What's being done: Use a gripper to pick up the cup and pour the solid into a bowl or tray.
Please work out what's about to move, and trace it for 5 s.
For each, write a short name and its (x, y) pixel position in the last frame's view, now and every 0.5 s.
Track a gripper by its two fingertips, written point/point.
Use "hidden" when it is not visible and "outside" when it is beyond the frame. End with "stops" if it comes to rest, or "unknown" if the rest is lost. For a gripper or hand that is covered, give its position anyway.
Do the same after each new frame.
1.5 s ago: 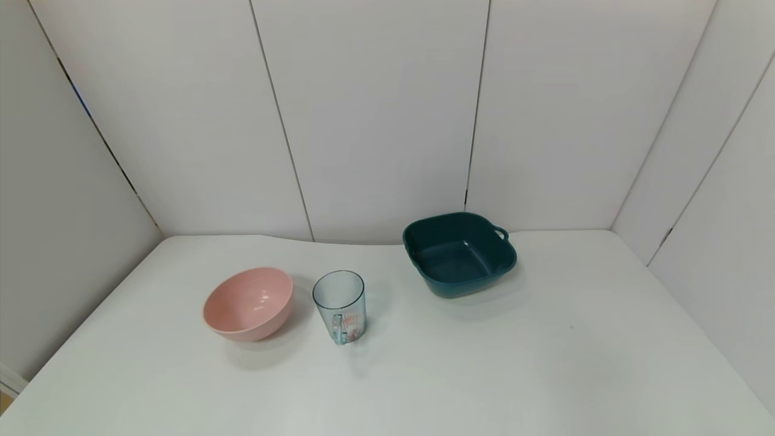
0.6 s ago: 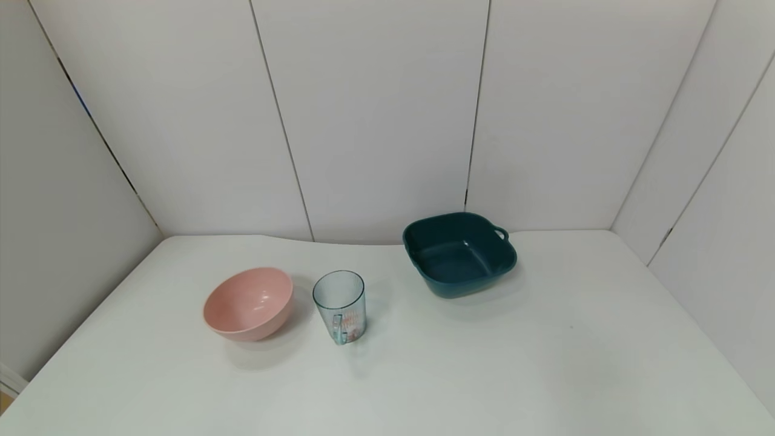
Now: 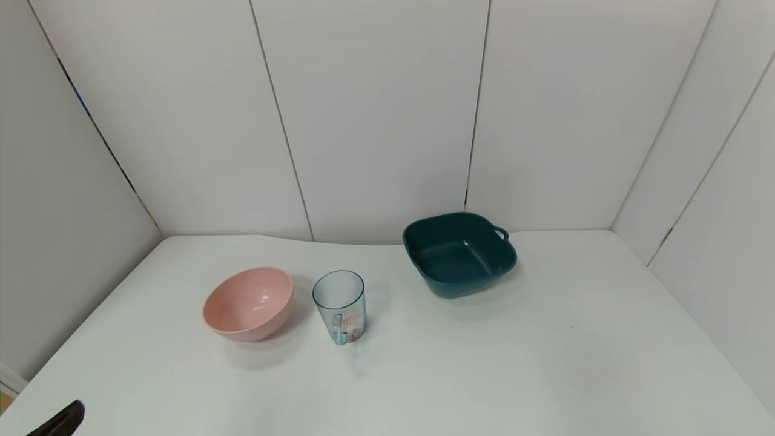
robot's left gripper: outside/(62, 405) (103, 319)/(179, 351) (173, 319)/(230, 354) (214, 298)/(260, 336) (252, 294)/(288, 337) (278, 291)/(311, 332) (288, 293)/(319, 334) (299, 296)/(330, 335) (304, 300)/(335, 339) (310, 302)/(342, 339) (318, 301)/(350, 335)

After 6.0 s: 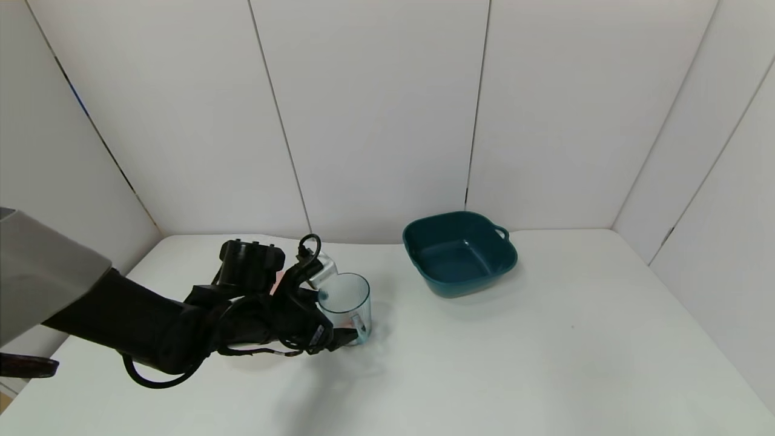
transparent blue cup: (346, 309) (346, 309) (346, 309) (347, 310) (348, 310) (348, 310) (347, 308) (346, 302) (346, 284) (364, 252) (382, 221)
small red and white pieces: (351, 327) (351, 327) (351, 327) (352, 328) (352, 328) (352, 328) (352, 328) (350, 322) (349, 308) (363, 277) (377, 246)
robot's left gripper: (321, 298)/(355, 330) (323, 303)/(358, 333) (327, 300)/(361, 329) (330, 303)/(365, 330) (333, 301)/(369, 326) (336, 306)/(365, 326) (338, 307)/(364, 325) (337, 303)/(364, 321) (330, 277)/(360, 293) (339, 220)/(374, 234) (356, 199)/(392, 213)

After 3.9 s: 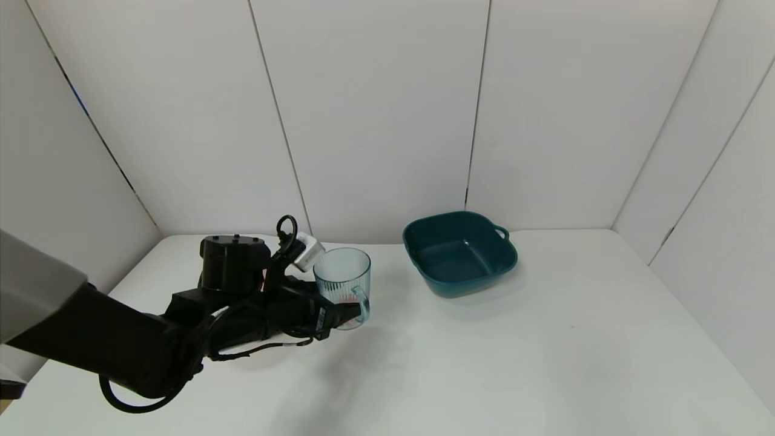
transparent blue cup: (344, 288) (362, 257) (379, 225) (395, 201) (402, 206) (410, 211) (414, 212) (412, 204) (409, 198) (412, 205) (413, 209)
small red and white pieces: (348, 312) (361, 281) (375, 250) (386, 225) hidden hidden hidden hidden (390, 200) (393, 207) (394, 212)
robot's left gripper: (332, 284)/(361, 301) (336, 225)/(371, 240) (353, 202)/(389, 215) (371, 195)/(404, 212) (386, 193)/(414, 215) (391, 194)/(413, 221) (394, 193)/(412, 223) (393, 187)/(404, 219) (398, 174)/(401, 207) (403, 185)/(403, 218) (405, 188)/(401, 221)

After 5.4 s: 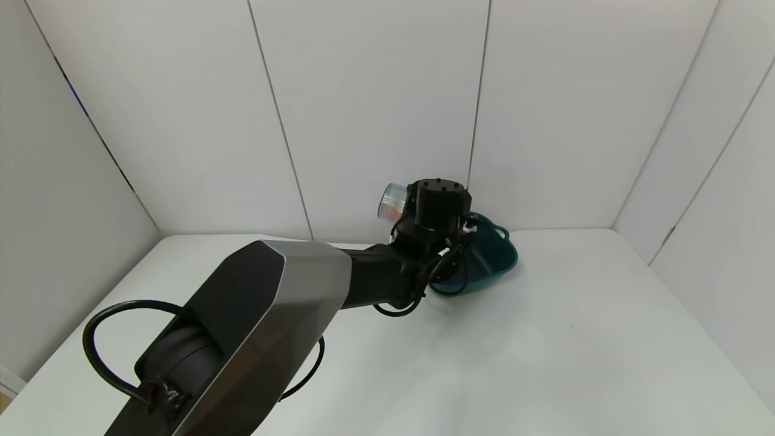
transparent blue cup: (413, 211) (412, 207) (412, 203) (411, 202) (407, 198) (404, 202) (399, 197) (392, 198) (392, 214) (394, 236) (377, 252)
small red and white pieces: (397, 214) (428, 242) (459, 270) stops
robot's left gripper: (408, 189)/(399, 222) (411, 188)/(400, 220) (413, 180)/(398, 213) (412, 180)/(398, 213) (408, 175)/(396, 209) (405, 182)/(393, 217) (399, 172)/(389, 210) (389, 172)/(384, 211) (378, 203)/(387, 241) (370, 223)/(394, 255) (343, 249)/(380, 267)

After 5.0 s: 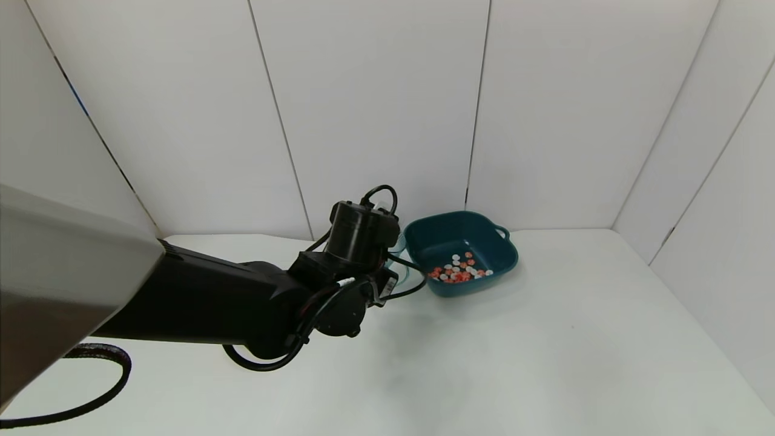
transparent blue cup: (377, 252) (362, 248) (345, 250) (347, 260) (349, 270) (351, 279) stops
robot's left gripper: (343, 249)/(380, 267) (330, 248)/(370, 253) (319, 254)/(358, 255) (326, 265)/(363, 265) (330, 277)/(366, 276) (331, 283)/(366, 282) (326, 286)/(369, 285) (321, 289)/(368, 288) (313, 288)/(364, 288) (299, 288)/(354, 287) (247, 282)/(309, 286)

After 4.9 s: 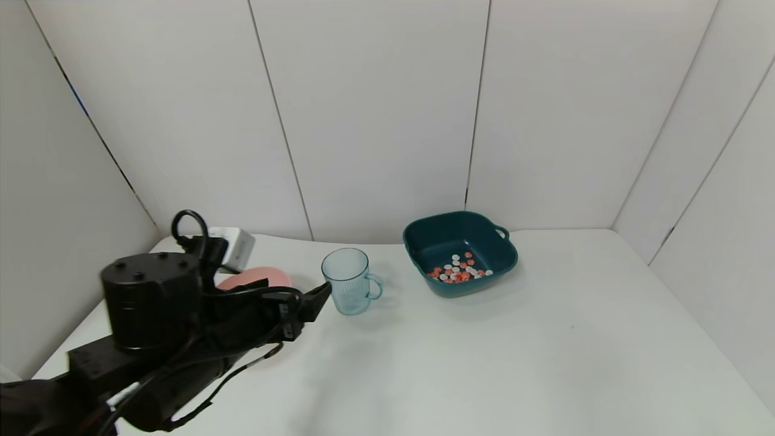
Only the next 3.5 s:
robot's left gripper: (259, 283)/(320, 285) (142, 306)/(212, 314) (17, 354)/(112, 369) outside/(57, 435) outside outside outside outside

